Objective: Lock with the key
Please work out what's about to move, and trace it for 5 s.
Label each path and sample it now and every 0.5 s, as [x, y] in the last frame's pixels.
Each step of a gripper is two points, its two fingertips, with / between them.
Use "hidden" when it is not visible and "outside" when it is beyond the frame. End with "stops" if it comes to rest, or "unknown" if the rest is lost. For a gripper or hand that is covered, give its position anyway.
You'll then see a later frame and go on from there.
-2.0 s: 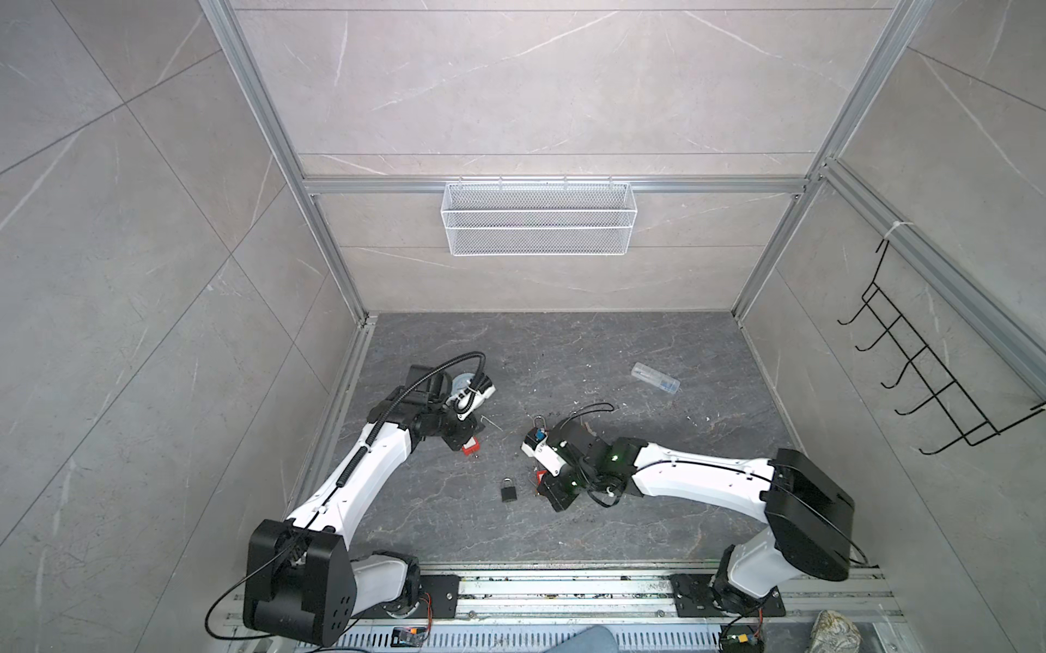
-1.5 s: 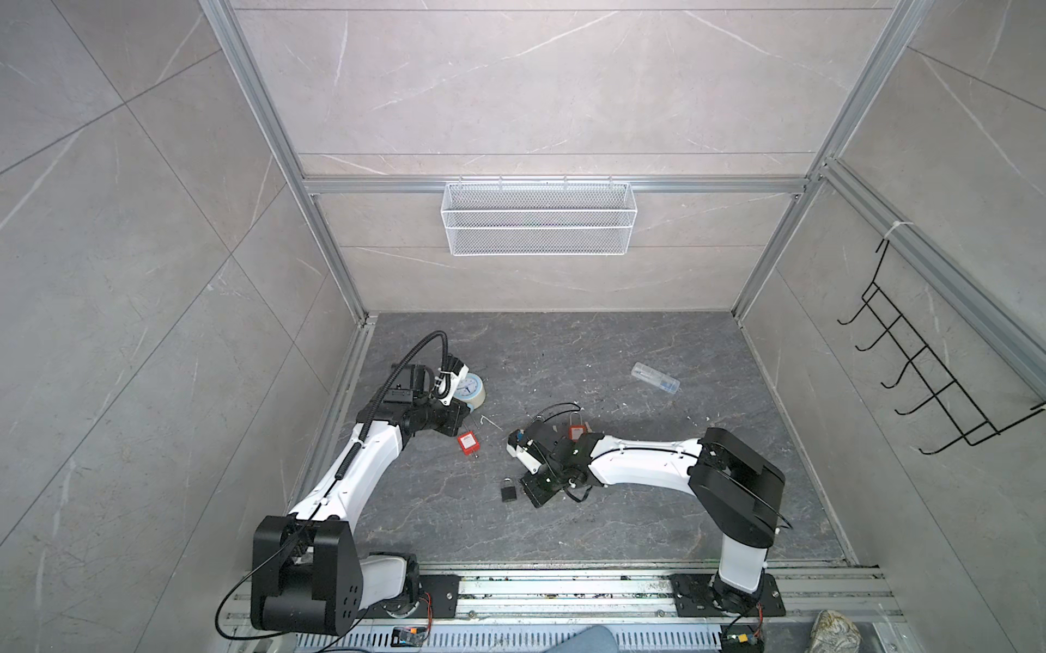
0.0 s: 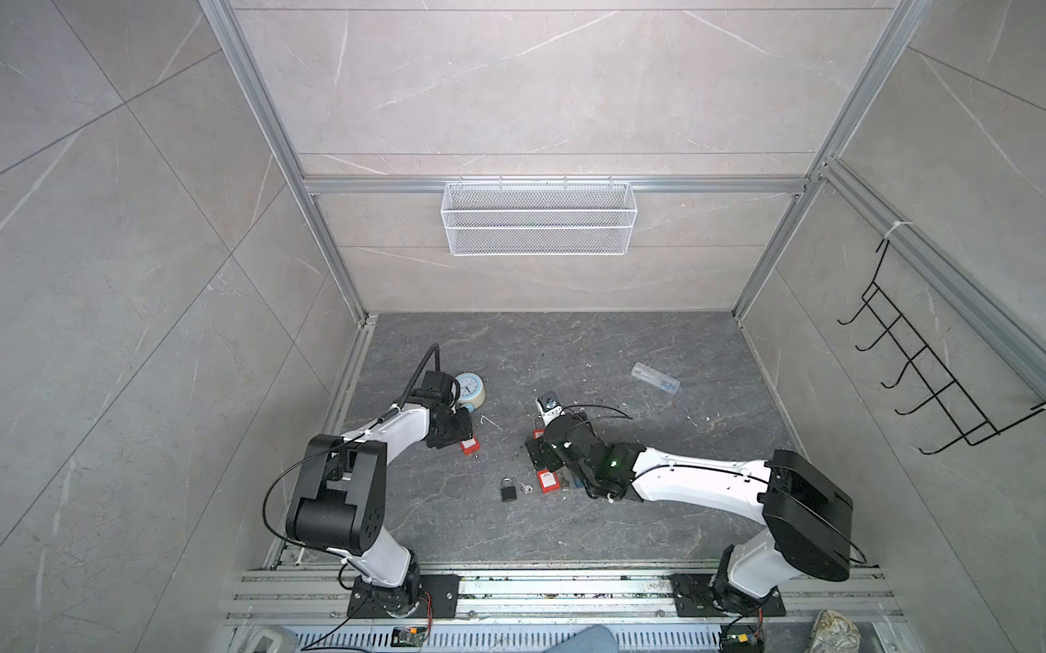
red padlock: [467, 442] [482, 449] [482, 449] [482, 449] hidden hidden [527, 445] [548, 451] [550, 453] [553, 450] [560, 452]
robot's left gripper: [455, 437]/[470, 433] [470, 445]/[484, 437] [450, 411]/[469, 403] [434, 410]/[455, 404] [432, 412]/[452, 406] [434, 406]/[452, 405] [479, 411]/[491, 424] [515, 433]/[519, 453] [518, 441]/[519, 448] [523, 447]/[524, 448] [530, 452]/[530, 453]
robot's right gripper: [529, 438]/[565, 419] [518, 438]/[554, 416] [499, 458]/[526, 431] [477, 459]/[498, 437] [477, 456]/[492, 442] [494, 463]/[504, 451] [541, 451]/[545, 433] [552, 460]/[553, 440] [553, 462]/[552, 442] [556, 465]/[556, 423] [575, 464]/[576, 432]

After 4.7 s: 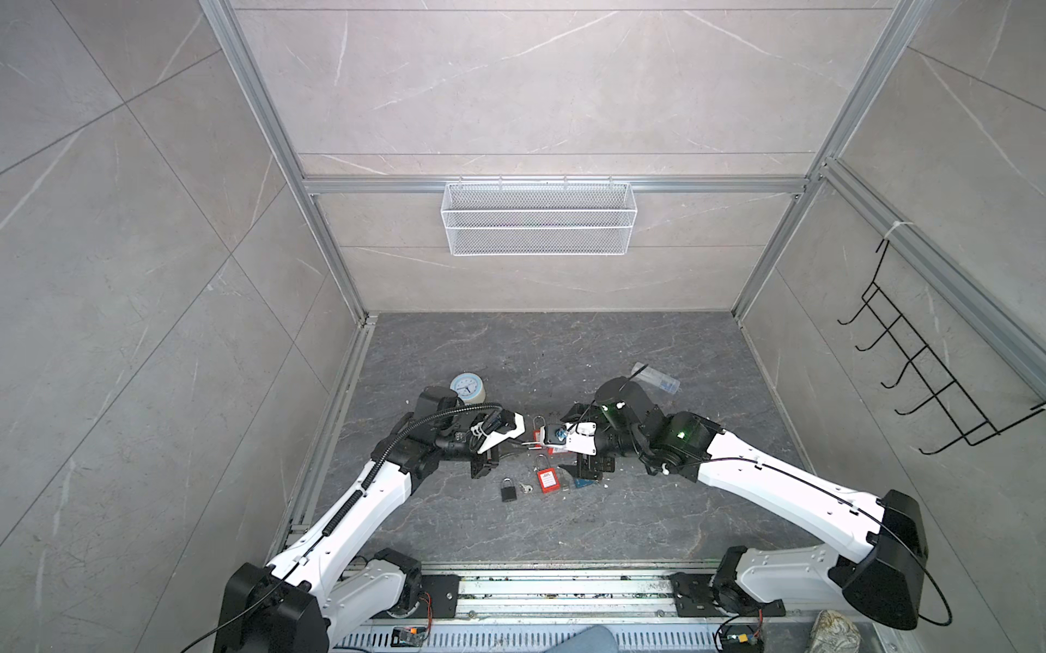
red padlock: [554, 449] [564, 454] [564, 455] [563, 462] [567, 461] [567, 462] [566, 460] [566, 457] [566, 455] [554, 454] [531, 454]
robot's left gripper: [526, 448]/[526, 448] [532, 455]/[532, 456] [535, 458]/[535, 458] [544, 465]/[544, 466] [549, 462]/[549, 463] [543, 464]/[543, 464] [543, 464]/[543, 465] [543, 462]/[543, 463] [543, 457]/[543, 458] [529, 455]/[529, 456] [506, 452]/[506, 453]
robot's right gripper: [562, 464]/[563, 421] [573, 463]/[573, 437] [571, 464]/[570, 453] [569, 472]/[568, 461] [567, 471]/[567, 442] [592, 467]/[595, 434] [588, 464]/[590, 442] [588, 462]/[589, 444] [586, 463]/[586, 461] [593, 468]/[593, 467] [593, 458]/[593, 457]

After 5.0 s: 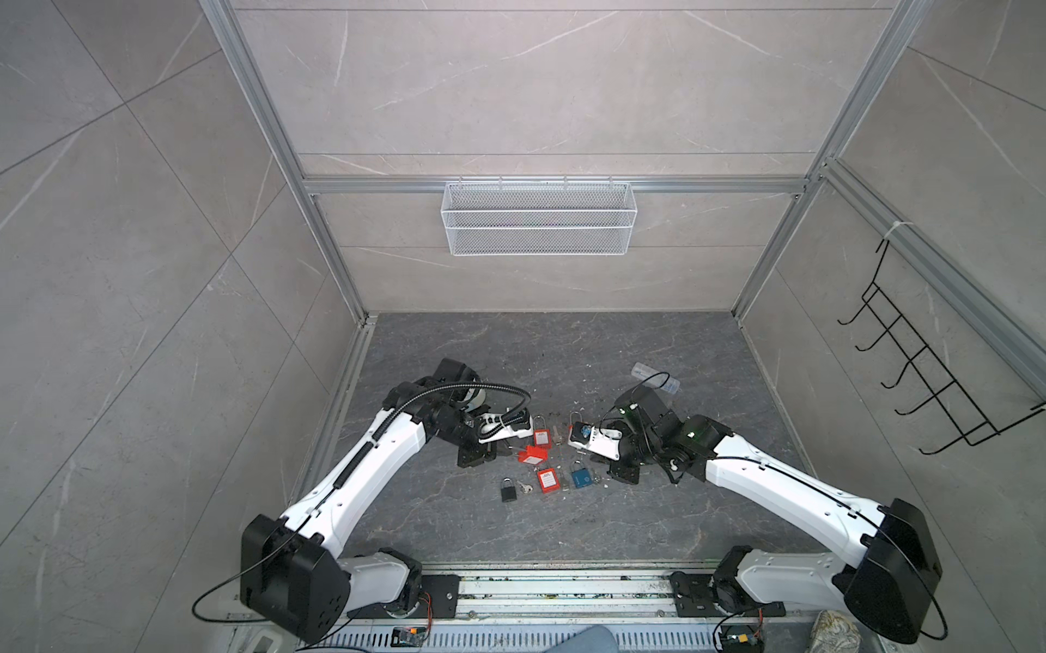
red padlock: [533, 454] [508, 457] [499, 463] [497, 457] stops
robot's left gripper: [509, 452]/[509, 452] [489, 454]/[489, 454] [485, 458]/[485, 459] [486, 442]/[486, 446] [491, 431]/[492, 437] [491, 418]/[493, 424] [466, 397]/[473, 403] [463, 400]/[473, 405] [463, 401]/[474, 407] [426, 414]/[445, 414] [395, 420]/[434, 416]
robot's right gripper: [593, 459]/[593, 458] [595, 463]/[595, 462] [592, 463]/[593, 462] [588, 468]/[588, 467] [579, 465]/[580, 464] [565, 465]/[566, 464] [517, 456]/[518, 455] [510, 461]/[512, 461] [509, 455]/[523, 450] [593, 402]/[633, 391] [669, 412]/[710, 413]

